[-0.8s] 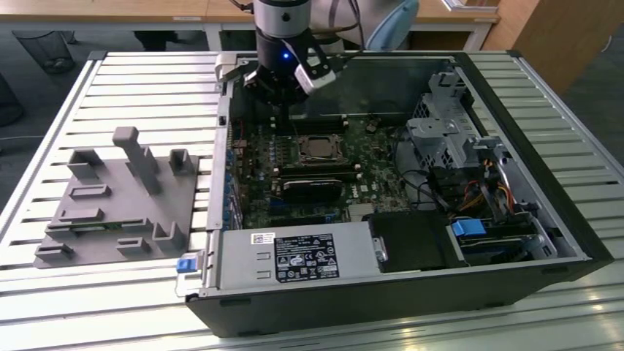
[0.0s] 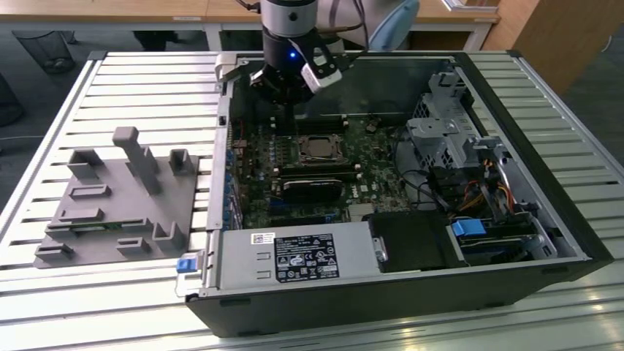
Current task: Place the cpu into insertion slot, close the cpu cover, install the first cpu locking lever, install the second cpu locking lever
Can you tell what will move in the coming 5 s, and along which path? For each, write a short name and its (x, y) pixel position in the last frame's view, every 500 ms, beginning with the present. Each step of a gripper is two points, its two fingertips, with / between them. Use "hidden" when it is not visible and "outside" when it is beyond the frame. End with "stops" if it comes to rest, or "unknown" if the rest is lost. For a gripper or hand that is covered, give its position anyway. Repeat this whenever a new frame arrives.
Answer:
metal CPU locking lever: (296, 125) (303, 125) (310, 126) (310, 127) (310, 127) (311, 127) (312, 128) (313, 129) (314, 130) stops
gripper: (291, 125)/(290, 125) (300, 125)/(300, 125) (310, 125)/(310, 125) (310, 124)/(310, 124) (311, 124)/(310, 124) (314, 126)/(313, 126) (316, 126)/(315, 126) (318, 127)/(317, 127) (321, 128)/(321, 128) (323, 131)/(323, 131) (325, 133)/(324, 133)

